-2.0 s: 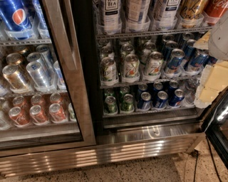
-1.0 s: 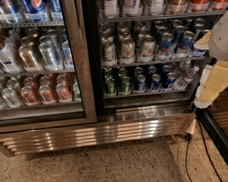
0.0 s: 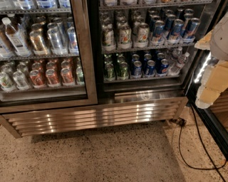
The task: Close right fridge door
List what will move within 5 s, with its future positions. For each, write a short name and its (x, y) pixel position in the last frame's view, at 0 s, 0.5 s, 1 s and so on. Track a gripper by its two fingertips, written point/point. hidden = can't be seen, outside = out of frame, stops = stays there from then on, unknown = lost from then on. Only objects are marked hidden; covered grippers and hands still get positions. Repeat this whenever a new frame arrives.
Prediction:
steel-framed glass fridge door: (213, 92) (211, 81) (209, 72) (190, 61) (172, 50) (136, 48) (120, 50) (113, 53) (107, 56) (102, 60) (102, 66)

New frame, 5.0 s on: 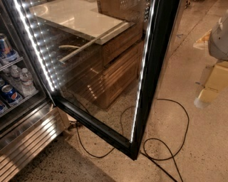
steel-framed glass fridge door: (102, 66) (102, 66) (102, 66) (102, 66) (102, 66) (102, 66) (102, 66) (106, 66) (119, 67) (156, 73) (145, 71)
robot gripper with yellow fingers: (200, 105)/(194, 45) (200, 96)/(195, 41) (186, 71)/(188, 32) (183, 72)/(185, 33) (172, 71)/(173, 34) (169, 68)/(170, 34) (165, 64)/(167, 34) (162, 62)/(165, 34) (162, 62)/(166, 34) (157, 60)/(161, 33) (158, 60)/(161, 33)

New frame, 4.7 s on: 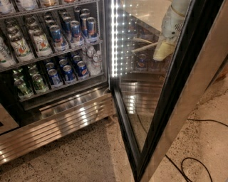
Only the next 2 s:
steel-framed glass fridge door: (163, 73) (135, 69) (136, 67) (151, 64) (166, 62)

